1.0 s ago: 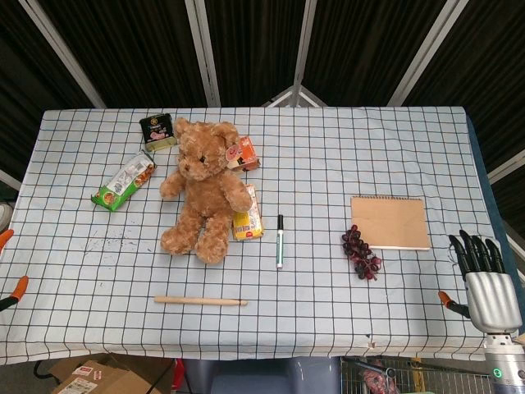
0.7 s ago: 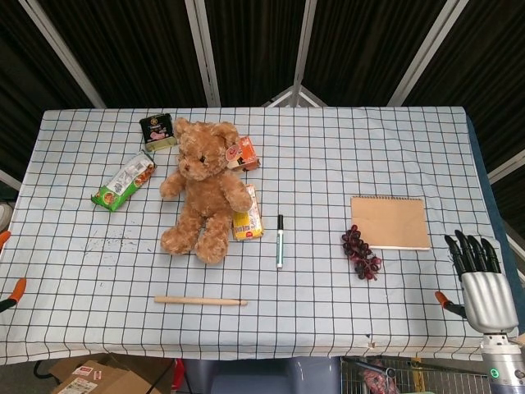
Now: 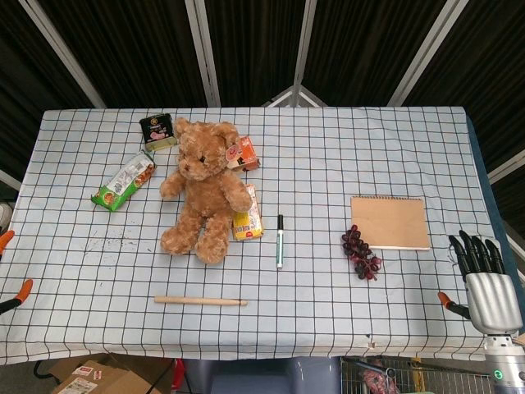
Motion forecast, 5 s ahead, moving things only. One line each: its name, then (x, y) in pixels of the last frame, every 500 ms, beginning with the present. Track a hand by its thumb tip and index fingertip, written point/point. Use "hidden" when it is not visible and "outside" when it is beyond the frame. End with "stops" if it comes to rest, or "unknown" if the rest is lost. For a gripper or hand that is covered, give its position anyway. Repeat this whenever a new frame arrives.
left robot hand: (30, 280)/(14, 232) (64, 261)/(48, 211) (104, 222)/(89, 185) (147, 204)/(138, 176) (173, 196)/(167, 172) (178, 192)/(174, 175) (176, 186)/(174, 175) (170, 186)/(168, 176) (171, 189)/(169, 178) (174, 186)/(172, 175) (178, 187)/(173, 163)
right robot hand: (440, 293)/(450, 236) (444, 293)/(457, 236) (445, 294)/(459, 237) (448, 291)/(460, 234) (449, 290)/(462, 234) (450, 290)/(463, 234) (450, 291)/(463, 235) (446, 292)/(459, 236) stops

